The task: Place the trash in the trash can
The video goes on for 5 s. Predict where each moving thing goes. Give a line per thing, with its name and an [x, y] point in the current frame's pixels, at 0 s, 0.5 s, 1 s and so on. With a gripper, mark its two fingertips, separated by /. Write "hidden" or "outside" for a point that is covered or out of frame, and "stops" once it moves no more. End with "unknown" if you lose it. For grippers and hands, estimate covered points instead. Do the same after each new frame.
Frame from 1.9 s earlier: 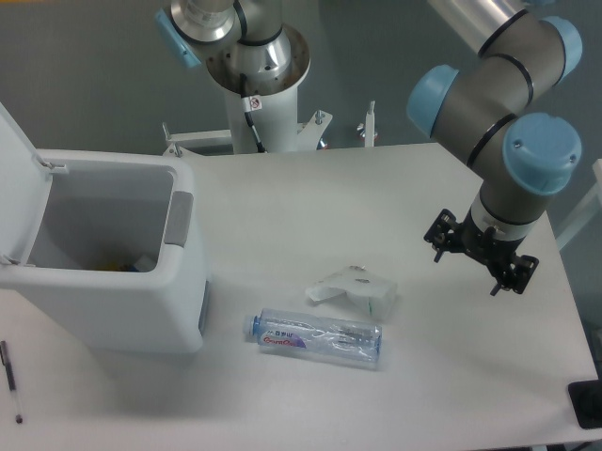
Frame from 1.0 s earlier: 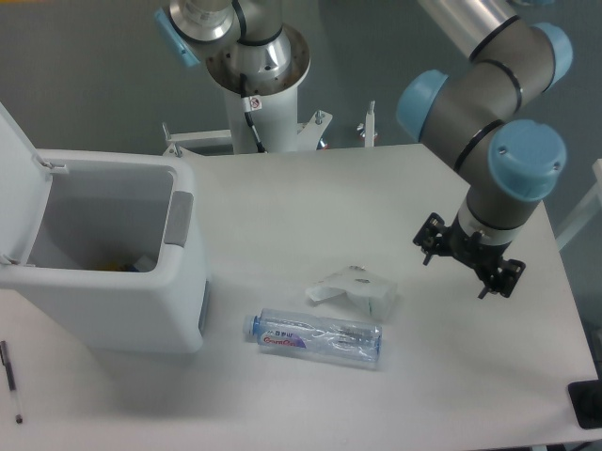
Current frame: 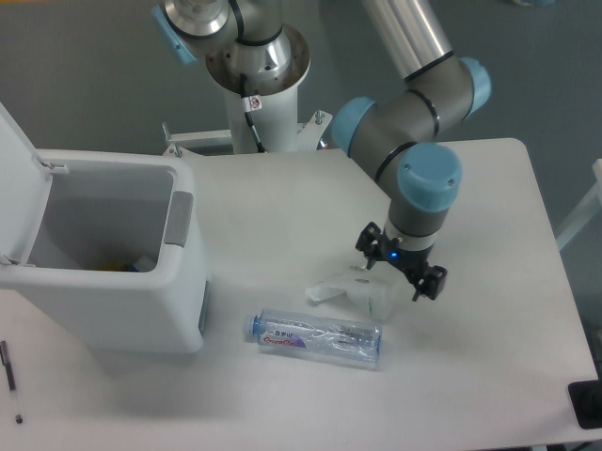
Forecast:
white plastic wrapper: [356, 290] [351, 292] [348, 291] [376, 301] [387, 295] [371, 278] [342, 274] [275, 259] [195, 234] [141, 226] [139, 256]
gripper: [414, 296]/[372, 267] [386, 296]/[352, 270] [368, 283]/[368, 283] [389, 282]/[389, 282] [393, 268]/[393, 268] [377, 249]/[377, 249] [350, 241]/[350, 241] [278, 219]/[278, 219] [203, 196]/[203, 196] [162, 187]/[147, 173] [163, 206]/[118, 160]

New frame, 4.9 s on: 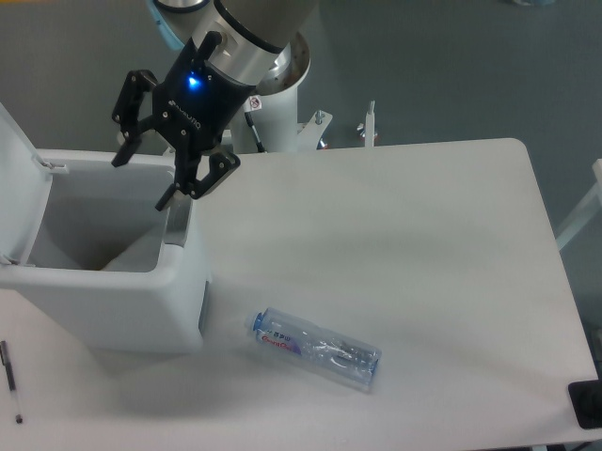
gripper: [163, 206]/[118, 160] [215, 222]/[161, 174] [334, 267]/[273, 227] [418, 294]/[364, 283] [406, 323]/[357, 335] [393, 334]/[347, 357] [386, 340]/[342, 367] [375, 338]/[335, 369] [377, 345]/[339, 378] [382, 357]/[352, 386] [377, 364]/[356, 385]

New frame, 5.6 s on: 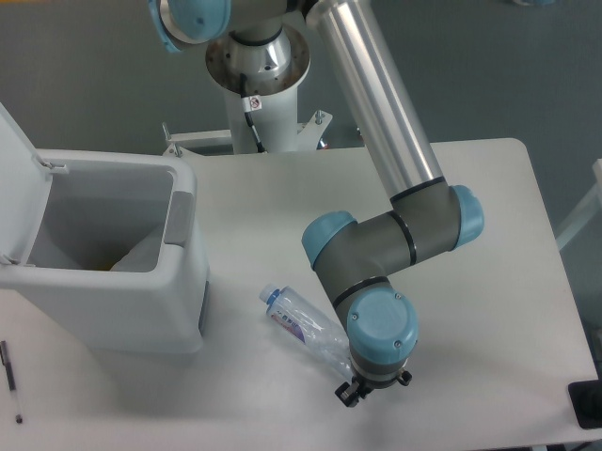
clear plastic water bottle: [320, 336] [333, 339] [345, 346] [343, 343] [319, 322] [260, 293] [195, 281] [147, 285] [96, 278] [89, 266] [134, 250]
gripper: [383, 370]/[362, 390] [403, 380]/[379, 400] [415, 389]/[391, 409] [429, 389]/[401, 404] [416, 386]/[381, 395] [348, 343]/[306, 342] [248, 336]/[198, 329] [181, 341]/[129, 327] [110, 336]/[60, 317] [102, 309]/[51, 286] [146, 310]/[64, 275]

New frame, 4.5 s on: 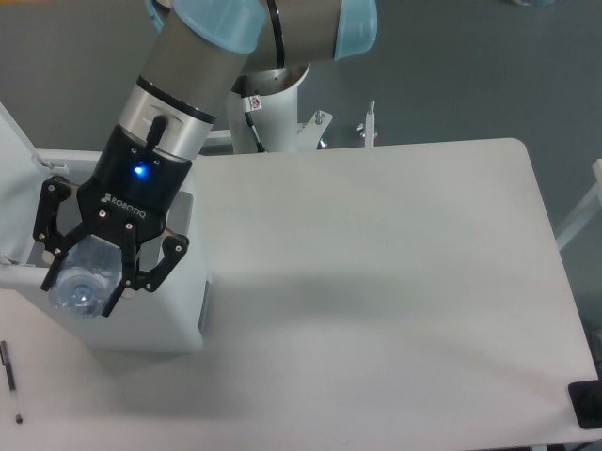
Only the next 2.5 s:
clear plastic water bottle: [89, 266] [134, 250] stops
gripper: [102, 309]/[51, 286] [146, 310]/[64, 275] [260, 306]/[176, 281] [367, 326]/[285, 310] [470, 339]/[403, 331] [480, 323]/[412, 311]

